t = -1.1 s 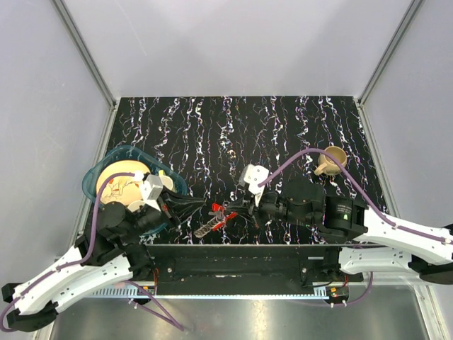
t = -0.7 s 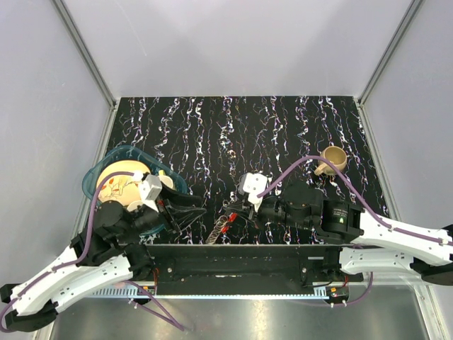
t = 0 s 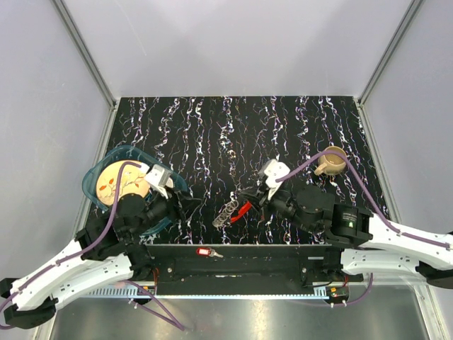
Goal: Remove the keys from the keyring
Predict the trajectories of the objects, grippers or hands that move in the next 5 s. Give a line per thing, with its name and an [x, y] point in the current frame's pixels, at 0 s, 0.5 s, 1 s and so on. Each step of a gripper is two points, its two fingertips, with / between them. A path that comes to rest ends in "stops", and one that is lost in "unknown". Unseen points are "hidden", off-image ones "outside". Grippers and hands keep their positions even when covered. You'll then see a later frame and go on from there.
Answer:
key with red tag: [208, 252] [208, 252] [208, 252] [208, 252] [208, 252] [208, 252] [211, 251] [214, 230] hidden [210, 157] [214, 158]
metal keyring holder with red handle: [234, 212] [256, 211] [267, 211] [272, 211] [273, 211] [273, 211] [272, 212] [270, 214] [264, 212] [253, 201] [260, 191]
left gripper: [188, 218]/[202, 201] [189, 238]/[191, 231] [200, 249]/[209, 245] [205, 252]/[213, 248] [205, 254]/[213, 249] [206, 254]/[214, 250] [208, 252]/[214, 249] [212, 232]/[216, 228] [216, 178]/[220, 174] [209, 157]/[213, 155] [209, 156]/[215, 154]
right gripper: [241, 193]/[243, 196] [267, 194]/[269, 198] [280, 194]/[281, 198] [285, 195]/[287, 198] [285, 195]/[287, 198] [286, 195]/[287, 198] [285, 195]/[287, 199] [283, 199]/[284, 202] [275, 201]/[277, 205] [262, 193]/[264, 197] [261, 183]/[264, 188]

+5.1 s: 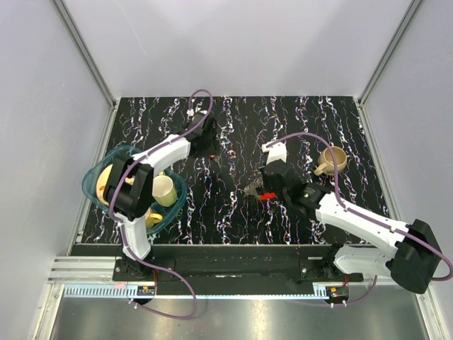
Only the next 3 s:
metal keyring holder with red handle: [261, 190] [262, 172] [273, 163] [278, 159] stops
left gripper: [209, 157]/[216, 154] [204, 154]/[202, 133] [192, 176]/[191, 151] [191, 178]/[192, 155] [189, 183]/[201, 165] stops
right gripper: [261, 182]/[264, 186] [270, 162]/[274, 165] [280, 143]/[285, 147] [281, 135]/[288, 142] [278, 149]/[289, 163] [282, 160]/[294, 176] [279, 157]/[291, 175]

